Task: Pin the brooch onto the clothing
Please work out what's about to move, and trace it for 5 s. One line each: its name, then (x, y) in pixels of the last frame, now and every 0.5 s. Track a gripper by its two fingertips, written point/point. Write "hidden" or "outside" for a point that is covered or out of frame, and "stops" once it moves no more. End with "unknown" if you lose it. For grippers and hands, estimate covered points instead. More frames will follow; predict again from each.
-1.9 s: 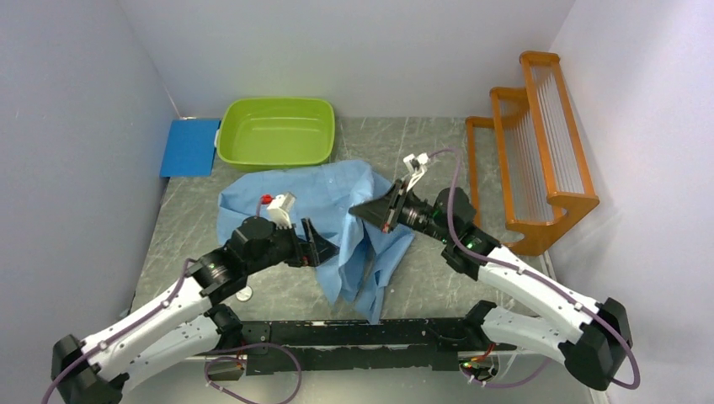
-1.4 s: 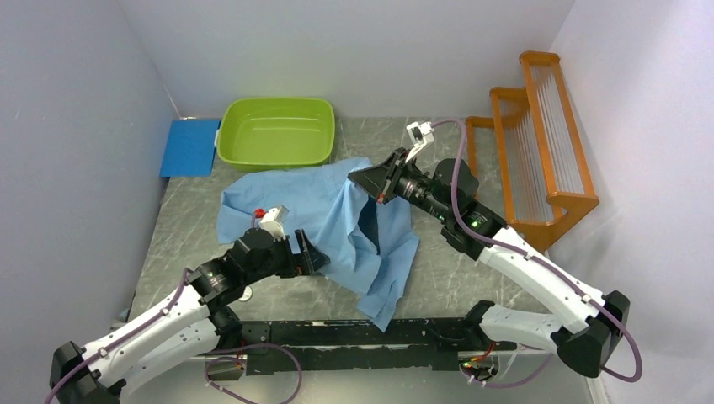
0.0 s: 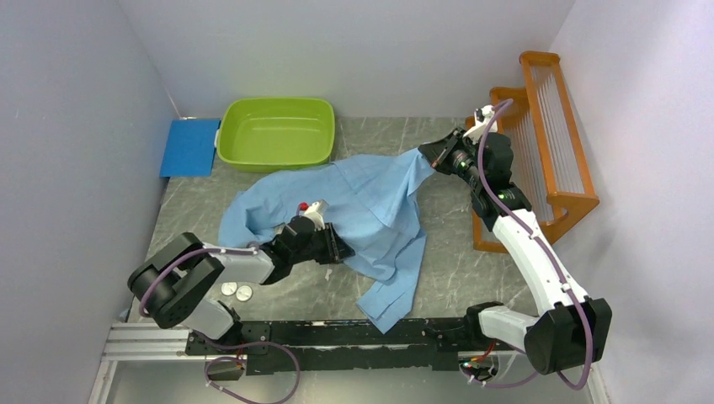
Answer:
light blue button-up shirt: (344, 221) (350, 218) (348, 226) (345, 226) (344, 227) (357, 220) (379, 217) (383, 216) (382, 185) (374, 207) (367, 223)
robot's left gripper: (350, 252)/(354, 252) (330, 237)/(333, 237) (305, 262)/(330, 261) (320, 275)/(338, 275) (339, 257)/(340, 257) (315, 192)/(315, 192) (251, 157)/(251, 157) (282, 134)/(282, 134) (328, 89)/(328, 89) (316, 161)/(316, 161) (306, 255)/(306, 255)
robot's right gripper: (421, 147)/(422, 147) (426, 154)/(426, 154) (417, 184)/(417, 184) (417, 185)/(417, 185) (417, 185)/(417, 185) (436, 149)/(437, 148) (511, 146)/(512, 146) (476, 115)/(476, 115) (461, 62)/(462, 62) (449, 142)/(450, 142) (440, 236)/(440, 236)

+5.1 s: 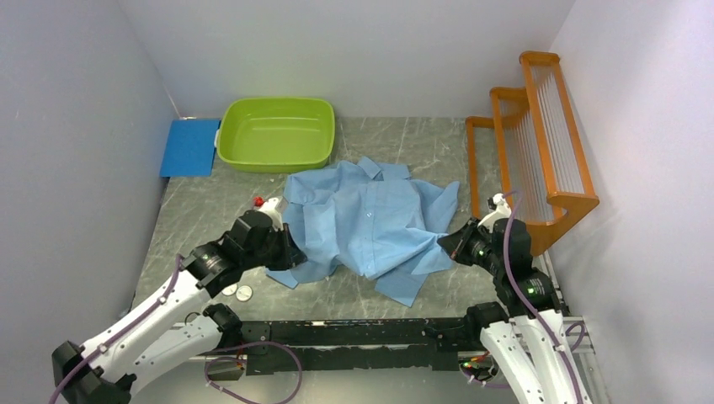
light blue button-up shirt: (366, 225) (368, 232) (366, 250) (366, 250) (366, 250) (366, 250) (366, 243) (367, 229) stops
robot's left gripper: (305, 257)/(305, 257) (292, 263)/(293, 263) (262, 253)/(293, 252) (294, 246)/(322, 246) (303, 195)/(328, 193) (284, 187)/(311, 188) (277, 181)/(306, 183) (275, 177)/(303, 180) (274, 183)/(303, 184) (277, 258)/(301, 247) (291, 275)/(309, 263)
robot's right gripper: (440, 239)/(441, 240) (456, 248)/(461, 252) (442, 240)/(464, 250) (402, 223)/(425, 228) (376, 190)/(398, 191) (366, 183)/(382, 182) (376, 174)/(385, 174) (374, 150)/(385, 150) (375, 159)/(401, 158) (392, 237)/(415, 240) (410, 242)/(431, 253)

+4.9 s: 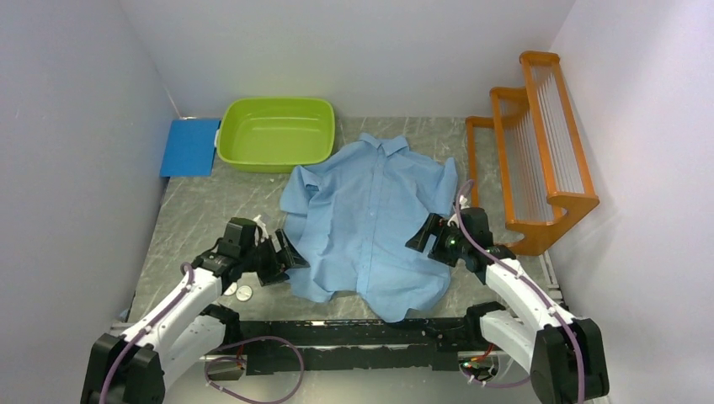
robot's left gripper: (288, 276)/(307, 264) (306, 275)/(313, 270) (309, 267)/(309, 267) (282, 277)/(305, 266) (289, 289)/(310, 276) (306, 278)/(306, 278) (278, 277)/(300, 264) (275, 278)/(290, 265) (273, 277)/(288, 256) (273, 284)/(285, 266) (283, 265)/(286, 260)
robot's right gripper: (407, 243)/(428, 254) (419, 238)/(438, 253) (424, 216)/(443, 231) (429, 231)/(450, 245) (436, 248)/(444, 255) (446, 215)/(447, 215) (431, 222)/(441, 228) (420, 231)/(433, 238) (415, 231)/(429, 239) stops

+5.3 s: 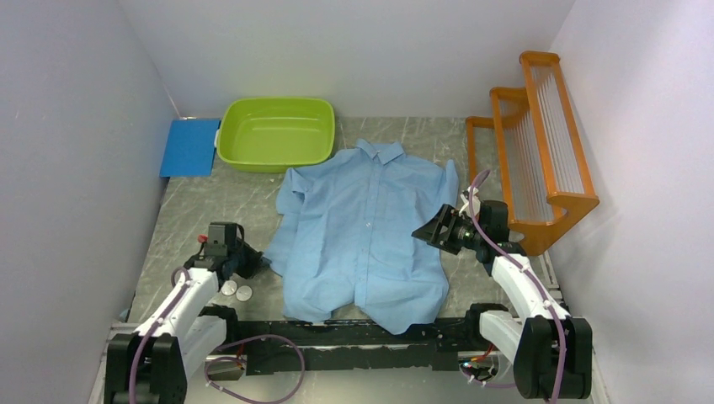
light blue button-up shirt: (364, 235) (356, 234) (346, 232) (341, 234) (340, 234) (340, 234) (340, 235) stops
robot's left gripper: (268, 261)/(268, 261) (219, 206)/(219, 206) (165, 204)/(165, 204) (116, 214)/(138, 183) (229, 209)/(252, 190) (309, 242)/(334, 239) (320, 263)/(347, 264) (319, 276)/(345, 274) (318, 283)/(349, 282) (302, 232)/(328, 224) (288, 221)/(311, 215)
robot's right gripper: (414, 233)/(428, 240) (412, 234)/(426, 242) (414, 234)/(429, 242) (419, 232)/(436, 239) (420, 232)/(437, 238) (415, 234)/(433, 240) (397, 255)/(418, 259) (415, 257)/(434, 268) (414, 247)/(436, 256) (411, 226)/(436, 231) (437, 210)/(461, 218)

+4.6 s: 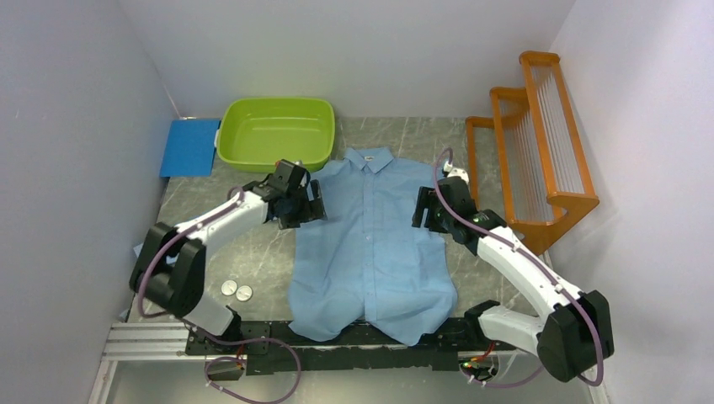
robot's left gripper: (300, 225)/(326, 218) (280, 222)/(302, 215) (277, 206)/(302, 199) (289, 170)/(314, 167) (286, 182)/(311, 180) (281, 179)/(307, 178) stops
robot's right gripper: (415, 217)/(440, 221) (439, 210)/(462, 219) (440, 202)/(457, 208) (445, 205)/(447, 206) (389, 180)/(390, 180) (353, 186)/(374, 182) (392, 206)/(417, 204) (420, 214)/(420, 214) (449, 184)/(450, 184) (483, 180)/(485, 180) (491, 197)/(499, 202)

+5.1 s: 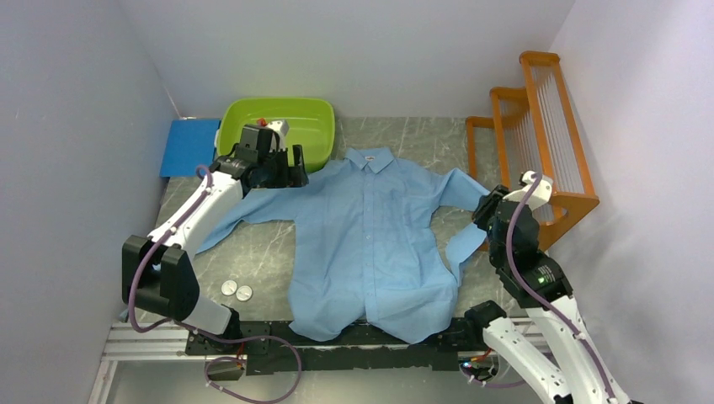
robot's left gripper: (281, 182)/(308, 181) (315, 197)/(339, 201) (336, 184)/(354, 186) (335, 181)/(349, 184) (327, 184)/(349, 189) (304, 208)/(333, 208) (277, 242)/(301, 230) (293, 242)/(307, 231) (295, 244)/(295, 244) (265, 246)/(282, 237) (290, 255)/(312, 250)
robot's right gripper: (482, 196)/(491, 200) (417, 202)/(430, 203) (377, 180)/(393, 180) (381, 176)/(396, 178) (381, 179)/(403, 181) (386, 207)/(410, 206) (387, 242)/(411, 240) (390, 253)/(413, 254) (397, 259)/(421, 267) (396, 264)/(420, 273) (395, 259)/(418, 264)

